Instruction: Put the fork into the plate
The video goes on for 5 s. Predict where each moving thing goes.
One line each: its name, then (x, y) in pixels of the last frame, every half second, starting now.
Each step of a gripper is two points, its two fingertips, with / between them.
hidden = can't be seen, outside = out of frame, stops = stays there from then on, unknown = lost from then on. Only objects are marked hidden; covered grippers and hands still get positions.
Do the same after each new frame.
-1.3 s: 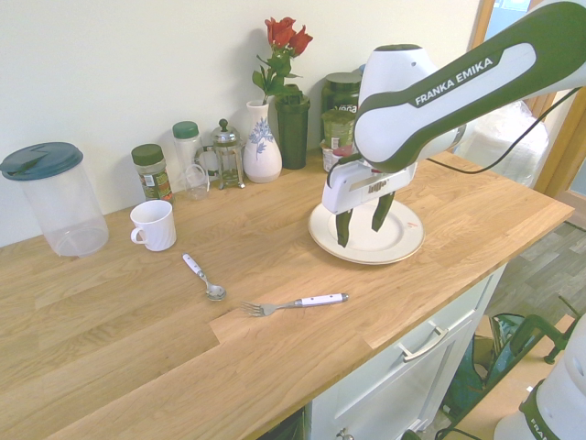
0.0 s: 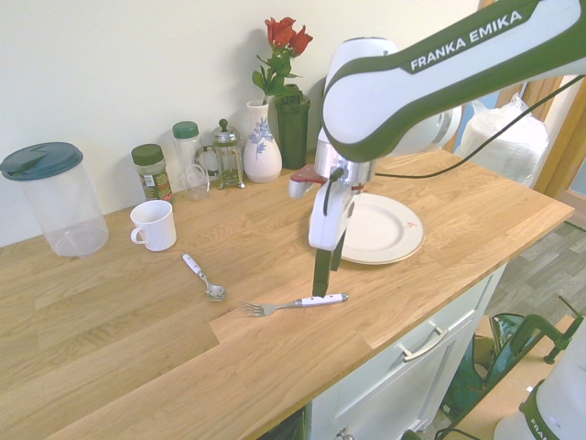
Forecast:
fork with white handle: (296, 304) (296, 304) (296, 304) (294, 298) (288, 280) (282, 262) (312, 234) (343, 209) (355, 216) (362, 224) (365, 224)
robot gripper: (319, 295)/(333, 269) (319, 314)/(323, 286) (317, 320)/(315, 295) (312, 305)/(311, 289) (307, 284)/(307, 273) (302, 264)/(303, 258) (330, 236)/(331, 231) (359, 210)/(359, 205) (370, 220)/(370, 215) (378, 230)/(378, 225) (381, 232)/(381, 225)

